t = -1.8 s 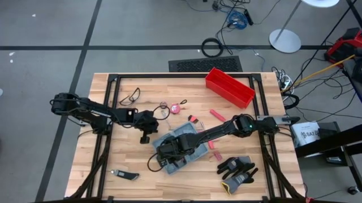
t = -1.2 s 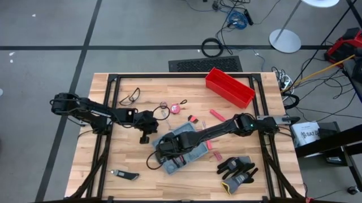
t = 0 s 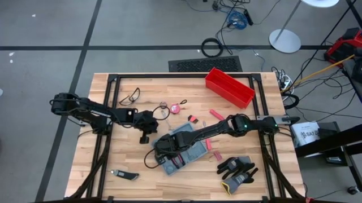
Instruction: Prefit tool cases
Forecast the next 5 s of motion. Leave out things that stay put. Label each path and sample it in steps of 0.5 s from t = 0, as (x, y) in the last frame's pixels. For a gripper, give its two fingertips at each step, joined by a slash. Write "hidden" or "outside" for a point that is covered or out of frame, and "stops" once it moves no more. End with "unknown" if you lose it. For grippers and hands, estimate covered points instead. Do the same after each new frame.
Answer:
robot's left gripper: (157, 132)/(157, 132) (157, 131)/(157, 131) (160, 127)/(160, 127) (159, 126)/(159, 126) (166, 115)/(166, 115) (166, 116)/(166, 116) (167, 118)/(167, 118) (169, 114)/(169, 114) stops
robot's right gripper: (170, 156)/(170, 156) (167, 144)/(167, 144) (194, 130)/(194, 130) (211, 109)/(211, 109) (208, 109)/(208, 109) (197, 117)/(199, 114) (207, 121)/(208, 117) (199, 115)/(200, 111) (196, 116)/(198, 112) (189, 122)/(191, 118) (190, 121)/(192, 117)

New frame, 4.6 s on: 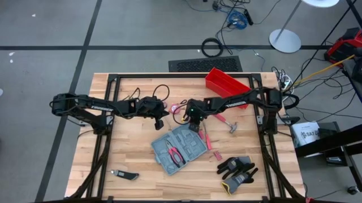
hex key set in pink holder: hidden hidden hidden hidden hidden hidden (192, 112) (191, 113) (190, 111) (188, 108) (187, 105)
robot's right gripper: (190, 122)/(191, 119) (192, 117)/(194, 113) (192, 113)/(193, 109) (190, 116)/(191, 110) (192, 118)/(192, 111) (191, 114)/(191, 114) (189, 106)/(189, 106) (188, 114)/(189, 108) (190, 115)/(192, 110) (189, 112)/(190, 107) (186, 104)/(186, 104)

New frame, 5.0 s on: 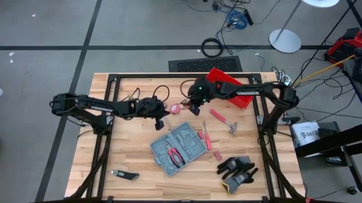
hex key set in pink holder: (187, 105) (181, 126) (171, 142) (163, 144) (163, 144) (163, 144) (163, 147) (162, 151) (161, 152) stops
robot's left gripper: (170, 114)/(170, 114) (164, 99)/(164, 99) (153, 88)/(153, 88) (150, 108)/(150, 108) (152, 123)/(152, 123) (159, 137)/(159, 137) (160, 142)/(160, 142) (161, 140)/(161, 140) (159, 140)/(159, 140) (150, 155)/(150, 155) (152, 163)/(152, 163)
robot's right gripper: (186, 104)/(186, 104) (183, 122)/(183, 121) (169, 140)/(169, 140) (167, 142)/(168, 142) (168, 144)/(168, 142) (169, 145)/(171, 138) (167, 149)/(168, 143) (165, 152)/(166, 148) (162, 146)/(162, 146) (167, 152)/(167, 149) (166, 156)/(167, 149)

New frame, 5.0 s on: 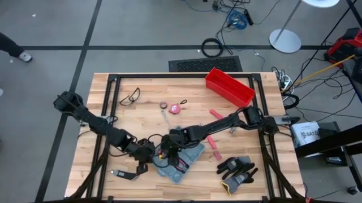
gray plastic tool case: (178, 155) (179, 152) (180, 149) (183, 147) (185, 148) (186, 149) stops
pink-handled pliers: (176, 161) (177, 159) (179, 156) (181, 153) stops
hex key set in pink holder: (160, 155) (160, 154) (161, 152) (165, 145) (166, 147) (170, 149) (174, 152) (176, 154) (176, 154) (176, 157) (174, 161)
pink-handled screwdriver: (208, 136) (208, 136) (208, 136) (209, 136) (210, 136) (213, 137) (217, 137) stops
robot's left gripper: (152, 163)/(152, 163) (150, 164)/(150, 165) (154, 158)/(154, 158) (155, 147)/(155, 147) (159, 146)/(159, 146) (160, 144)/(160, 144) (160, 142)/(160, 142) stops
robot's right gripper: (166, 156)/(167, 149) (164, 154)/(165, 147) (163, 150)/(164, 143) (167, 144)/(168, 137) (166, 147)/(167, 141) (163, 145)/(163, 144) (164, 146)/(164, 146) (169, 149)/(169, 149) (172, 153)/(172, 153) (176, 159)/(176, 159) (175, 164)/(175, 164)

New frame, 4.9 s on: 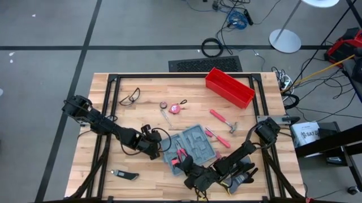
gray plastic tool case: (188, 150) (189, 146) (187, 144) (186, 142) (186, 142) (185, 141) (185, 141) (185, 140) (186, 139) stops
pink-handled pliers: (183, 155) (183, 151) (182, 148) (181, 147) (180, 146) (180, 146) (180, 145) stops
hex key set in pink holder: (175, 162) (172, 158) (172, 153) (172, 152) (173, 152) (173, 152) (173, 150) (172, 148) (172, 148) hidden hidden
robot's left gripper: (160, 140)/(160, 140) (160, 140)/(160, 140) (160, 141)/(160, 141) (160, 141)/(160, 141) (160, 141)/(160, 141) (160, 141)/(160, 141) (161, 139)/(161, 139) (162, 134)/(162, 135) (163, 135)/(163, 135) (165, 125)/(165, 125) (167, 126)/(167, 126)
robot's right gripper: (176, 165)/(176, 165) (172, 160)/(172, 160) (172, 156)/(172, 156) (172, 155)/(171, 154) (174, 154)/(173, 152) (177, 155)/(176, 153) (178, 156)/(177, 154) (176, 151)/(175, 149) (174, 149)/(172, 147) (175, 145)/(175, 145) (178, 148)/(178, 148)

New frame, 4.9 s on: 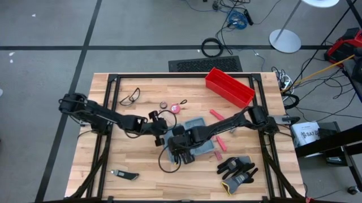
robot's right gripper: (178, 148)/(178, 148) (177, 150)/(177, 150) (177, 147)/(177, 147) (174, 151)/(174, 151) (171, 152)/(171, 152) (169, 150)/(169, 150) (167, 146)/(167, 146) (168, 149)/(168, 149) (168, 147)/(168, 147) (171, 145)/(171, 145) (170, 152)/(170, 152)

